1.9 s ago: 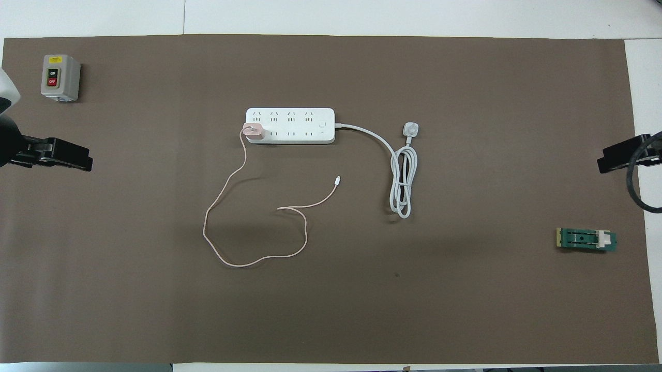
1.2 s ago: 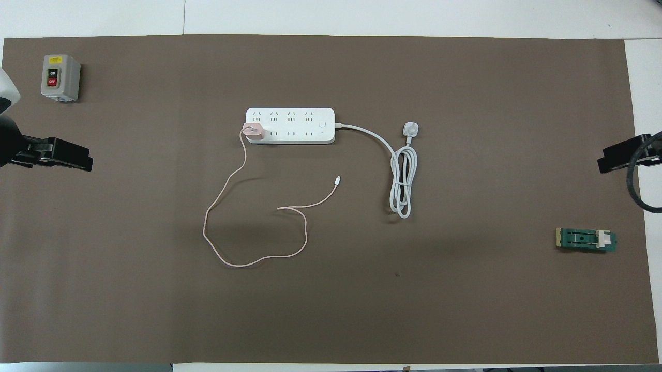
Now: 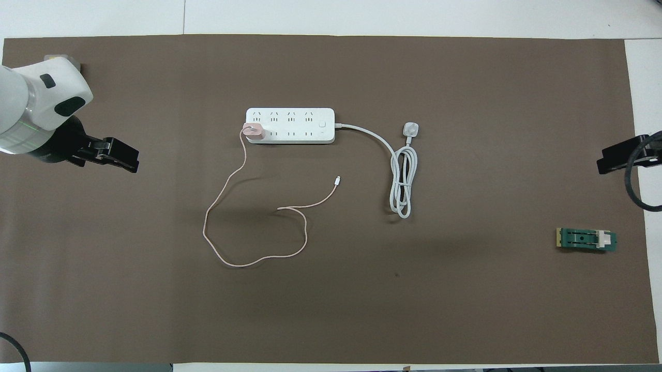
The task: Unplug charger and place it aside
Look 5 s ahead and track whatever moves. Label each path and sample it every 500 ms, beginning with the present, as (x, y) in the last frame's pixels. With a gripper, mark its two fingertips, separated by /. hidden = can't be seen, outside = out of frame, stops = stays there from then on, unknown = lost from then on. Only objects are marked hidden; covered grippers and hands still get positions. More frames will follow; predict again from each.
robot's left gripper: (133, 166)/(83, 161) (152, 163)/(103, 161) (137, 150)/(87, 157) (140, 142)/(91, 149) (129, 128)/(81, 146) (148, 112)/(121, 152) (180, 95)/(172, 139) (230, 102)/(231, 140) (235, 106)/(238, 142) (243, 112)/(247, 147) (250, 116)/(254, 152)
robot's right gripper: outside/(603, 166) (606, 174)/(555, 157) (500, 167)/(465, 136) (426, 159)/(406, 121) (373, 144)/(364, 105) (349, 139)/(345, 102) (334, 143)/(329, 110) (325, 143)/(319, 110) stops

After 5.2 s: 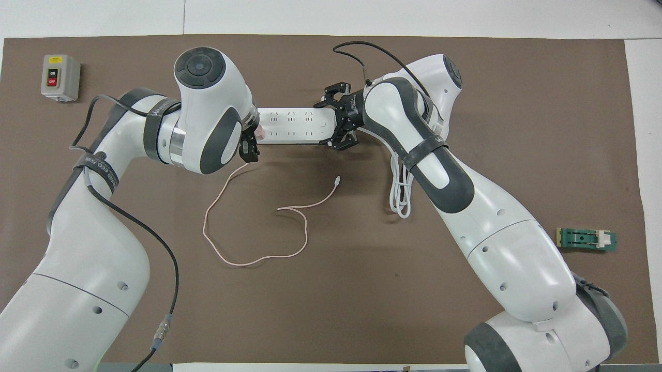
pink charger with cable: (252, 130) (252, 130) (252, 130) (252, 130) (252, 129) (247, 128) (225, 135) (202, 142) (174, 155) (127, 187) (110, 188)
robot's left gripper: (250, 118)/(254, 151) (251, 125)/(253, 141) (252, 126)/(253, 138) (252, 126)/(253, 138) (251, 126)/(253, 138) (241, 116)/(242, 129) (229, 112)/(230, 125) (220, 122)/(216, 135) (178, 152)/(167, 161) (139, 181)/(126, 185) (118, 191)/(106, 192)
robot's right gripper: (321, 141)/(316, 109) (321, 141)/(316, 109) (321, 141)/(316, 109) (321, 141)/(316, 109) (321, 141)/(316, 109) (321, 141)/(316, 109) (321, 141)/(316, 109) (321, 141)/(316, 109) (321, 141)/(316, 107) (324, 139)/(319, 104) (360, 138)/(352, 100)

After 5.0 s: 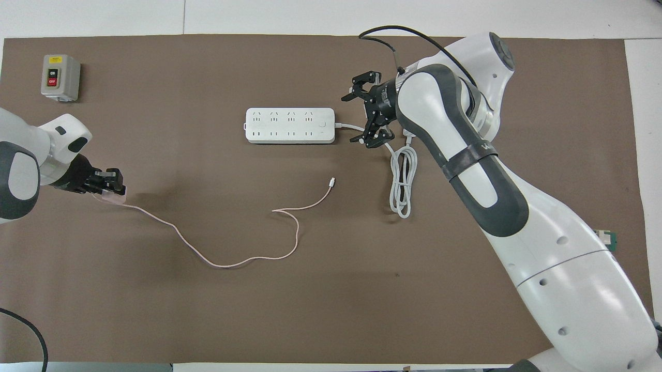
robot's left gripper: (120, 190)/(107, 192) (113, 193)/(92, 193) (102, 174)/(64, 172) (89, 143)/(44, 153) (92, 164)/(43, 176) (91, 184)/(40, 195) (92, 182)/(42, 188) (87, 178)/(35, 184) stops
robot's right gripper: (355, 138)/(347, 101) (424, 134)/(406, 97) (508, 135)/(474, 108) (576, 124)/(533, 116) (648, 116)/(594, 123) (652, 158)/(597, 165) stops

